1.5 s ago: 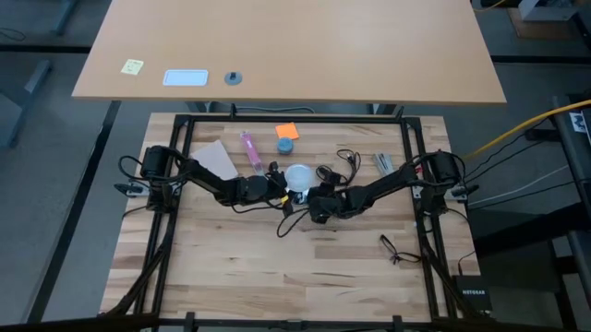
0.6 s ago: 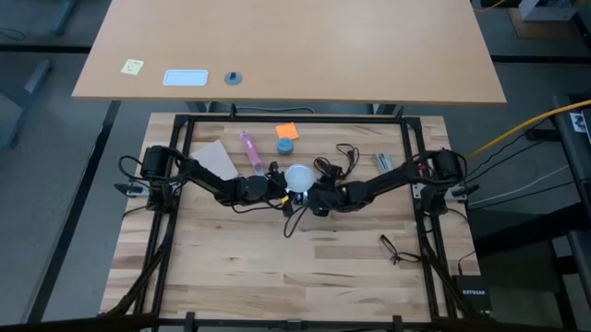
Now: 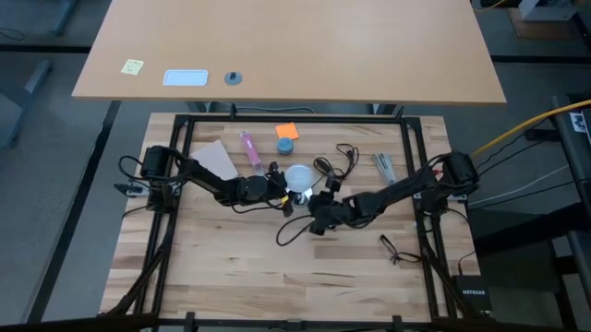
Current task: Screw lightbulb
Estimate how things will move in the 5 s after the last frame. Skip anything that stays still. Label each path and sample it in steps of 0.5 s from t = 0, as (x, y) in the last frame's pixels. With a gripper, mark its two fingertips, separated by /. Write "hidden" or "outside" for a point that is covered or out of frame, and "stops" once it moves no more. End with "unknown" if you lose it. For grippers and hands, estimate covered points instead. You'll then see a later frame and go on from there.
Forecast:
black power cord: (336, 164) (336, 164) (336, 164) (336, 164) (335, 163) (333, 162) (333, 162) (328, 157) (295, 149) (294, 149) (293, 154)
small round blue container: (285, 146) (285, 146) (285, 146) (285, 146) (285, 146) (285, 146) (285, 146) (285, 146) (265, 146) stops
robot's right gripper: (308, 204)/(310, 198) (308, 207)/(311, 201) (308, 205)/(312, 199) (308, 204)/(312, 199) (311, 198)/(315, 193) (307, 203)/(311, 198) (306, 205)/(310, 200) (310, 194)/(314, 189) (311, 186)/(315, 181) (319, 185)/(322, 180) (320, 205)/(323, 199)

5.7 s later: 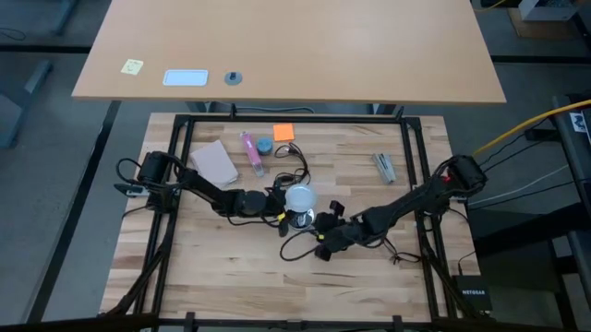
black power cord: (292, 168) (291, 167) (283, 170) (272, 175) stops
robot's right gripper: (310, 233)/(312, 226) (311, 227)/(314, 221) (311, 207)/(314, 201) (316, 200)/(319, 195) (314, 216)/(317, 210) (311, 226)/(314, 220) (311, 220)/(315, 214) (312, 206)/(315, 200) (312, 227)/(314, 221) (313, 232)/(316, 225) (312, 217)/(315, 212)

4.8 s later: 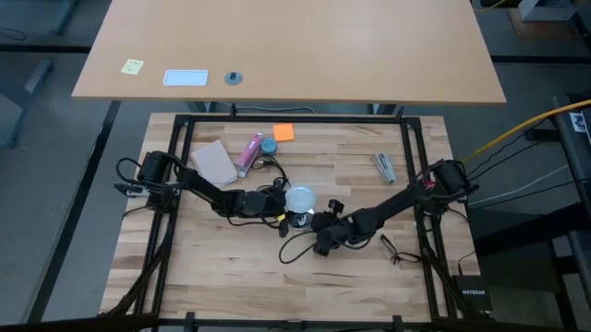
black power cord: (272, 175) (268, 176) (266, 179) (266, 179) (266, 179) (265, 179) (264, 181) (267, 234) (269, 255) stops
robot's right gripper: (313, 225)/(315, 219) (313, 207)/(316, 201) (315, 200)/(318, 194) (314, 223)/(316, 216) (311, 230)/(314, 224) (310, 215)/(313, 209) (310, 211)/(313, 205) (312, 196)/(315, 191) (313, 206)/(315, 200) (315, 224)/(317, 217) (312, 218)/(315, 212)

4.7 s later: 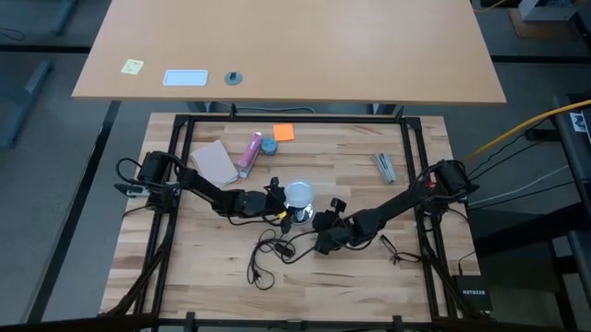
black power cord: (270, 255) (270, 255) (272, 255) (279, 256) (295, 259) (304, 261) (305, 261) (308, 260) (316, 244) (328, 219) (339, 193)
robot's right gripper: (314, 224)/(316, 218) (312, 217)/(315, 211) (312, 217)/(315, 211) (312, 209)/(316, 204) (310, 195)/(313, 189) (312, 203)/(315, 197) (307, 233)/(310, 227) (302, 238)/(306, 234) (309, 227)/(313, 223) (312, 212)/(316, 207) (316, 191)/(320, 186)

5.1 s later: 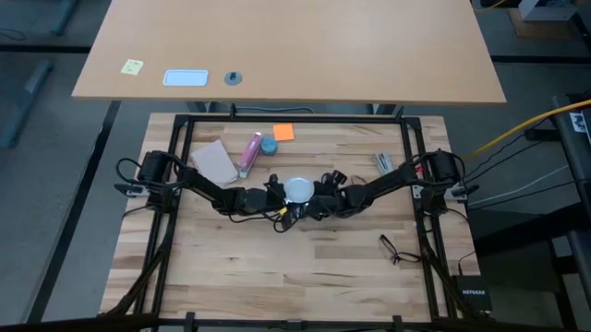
black power cord: (342, 188) (336, 182) (334, 178) (334, 178) (334, 178) (334, 177) (332, 174) (326, 170) (316, 163) stops
robot's right gripper: (317, 188)/(320, 183) (314, 186)/(317, 180) (309, 211)/(312, 205) (310, 224)/(313, 217) (308, 223)/(311, 217) (310, 215)/(313, 210) (312, 209)/(316, 204) (314, 197)/(317, 192) (314, 191)/(318, 186) (314, 202)/(317, 196) (314, 218)/(317, 212)

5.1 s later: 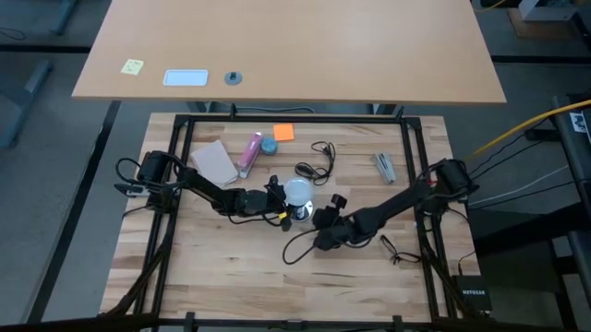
black power cord: (316, 163) (313, 162) (309, 161) (306, 160) (302, 160) (300, 160) (299, 160) (291, 162) (283, 164) (277, 168) (277, 168)
robot's right gripper: (314, 219)/(317, 213) (312, 215)/(315, 209) (312, 207)/(316, 201) (313, 198)/(316, 192) (312, 200)/(315, 194) (311, 224)/(314, 218) (310, 216)/(313, 210) (310, 209)/(313, 203) (311, 198)/(315, 193) (313, 190)/(316, 185) (318, 192)/(320, 186)

